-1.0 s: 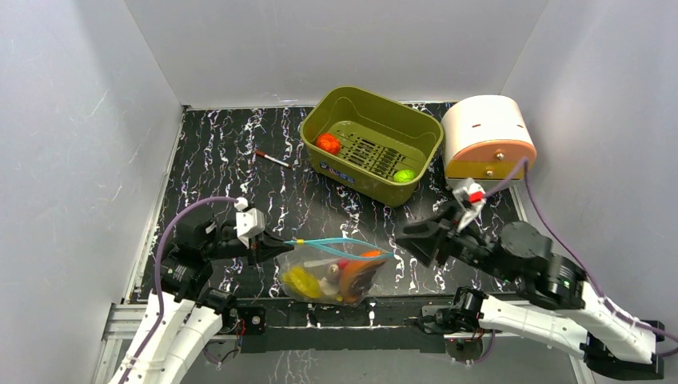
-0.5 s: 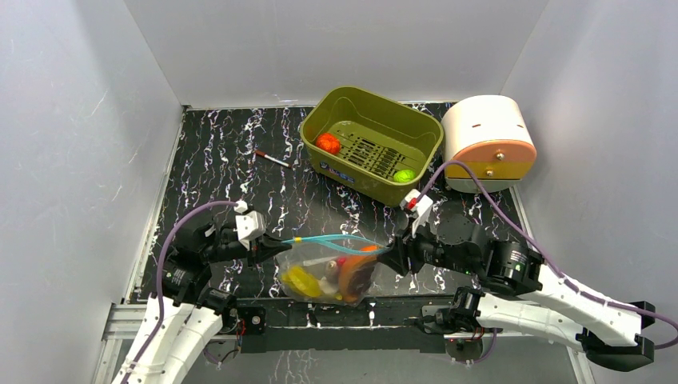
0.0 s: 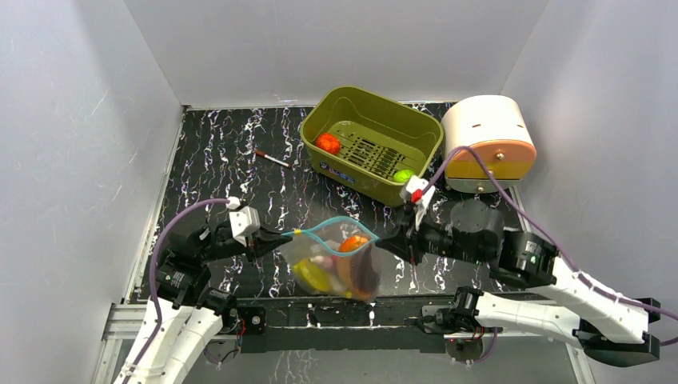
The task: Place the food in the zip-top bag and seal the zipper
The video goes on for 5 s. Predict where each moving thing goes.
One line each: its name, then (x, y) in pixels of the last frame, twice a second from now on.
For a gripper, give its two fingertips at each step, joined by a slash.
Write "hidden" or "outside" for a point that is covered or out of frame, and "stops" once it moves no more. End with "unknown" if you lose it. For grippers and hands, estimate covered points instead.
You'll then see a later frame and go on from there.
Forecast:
clear zip-top bag with blue zipper and toy food: (333, 259) (339, 250) (333, 231) (324, 241) (320, 251) (319, 256) stops
robot's left gripper: (292, 236)/(292, 236) (296, 230)/(296, 230) (290, 222)/(290, 222) (294, 227)/(294, 227) (296, 237)/(296, 237) stops
robot's right gripper: (375, 242)/(375, 242) (362, 225)/(362, 225) (373, 215)/(373, 215) (370, 214)/(370, 214) (371, 234)/(378, 224) (332, 243)/(337, 224) (303, 242)/(304, 220) (296, 245)/(296, 233) (294, 243)/(294, 233) (297, 240)/(297, 240) (312, 238)/(312, 238)

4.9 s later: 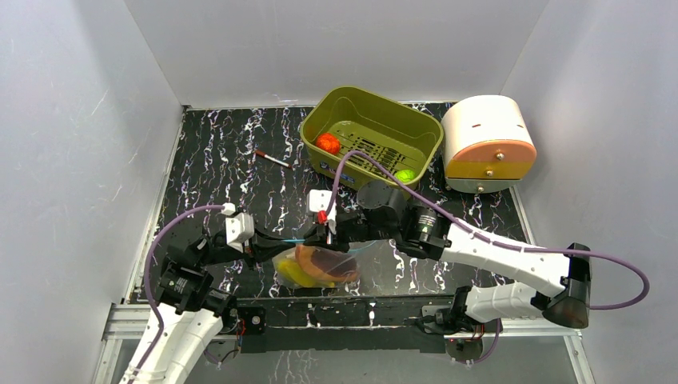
clear zip-top bag with blue zipper and toy food: (321, 260) (318, 259) (311, 249) (315, 247) (316, 241) (308, 246) (295, 243) (281, 237) (267, 231) (262, 229) (251, 235)
robot's left gripper: (295, 242)/(295, 242) (287, 234)/(287, 234) (269, 219)/(269, 219) (264, 217)/(264, 217) (268, 214)/(268, 214) (263, 225)/(263, 225) (261, 224)/(261, 224) (244, 224)/(244, 224) (227, 226)/(237, 222) (204, 224)/(227, 214) (208, 213)/(239, 208)
robot's right gripper: (303, 240)/(303, 239) (327, 235)/(327, 235) (359, 229)/(359, 229) (373, 220)/(373, 219) (371, 223)/(371, 222) (360, 227)/(360, 227) (310, 215)/(310, 215) (261, 204)/(261, 204) (240, 192)/(241, 187) (253, 215)/(262, 184) (280, 202)/(301, 174)

